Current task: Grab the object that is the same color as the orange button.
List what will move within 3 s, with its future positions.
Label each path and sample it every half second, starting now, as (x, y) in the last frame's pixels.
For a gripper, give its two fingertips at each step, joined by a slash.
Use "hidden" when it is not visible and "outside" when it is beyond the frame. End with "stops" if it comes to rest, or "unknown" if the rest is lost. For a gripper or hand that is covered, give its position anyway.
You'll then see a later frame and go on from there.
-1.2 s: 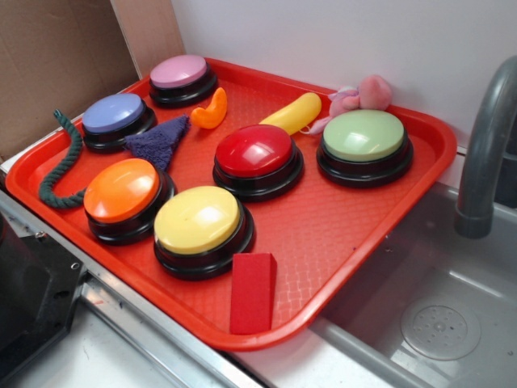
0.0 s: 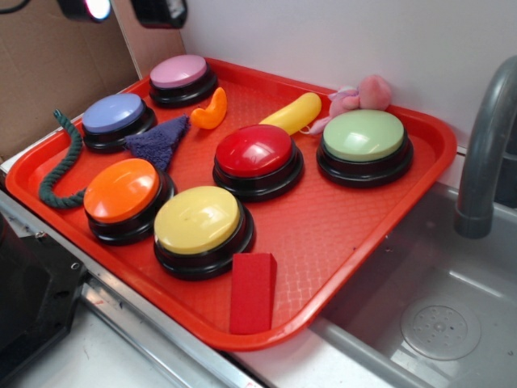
curved orange toy slice: (211, 112) (211, 112) (211, 112) (213, 112) (213, 113) (191, 83) (158, 34)
robot's right gripper: (105, 21)/(167, 23) (170, 43)/(229, 38) (194, 82)/(246, 77) (197, 114)/(246, 112) (210, 116)/(237, 114) (203, 87)/(229, 85) (182, 33)/(209, 32)

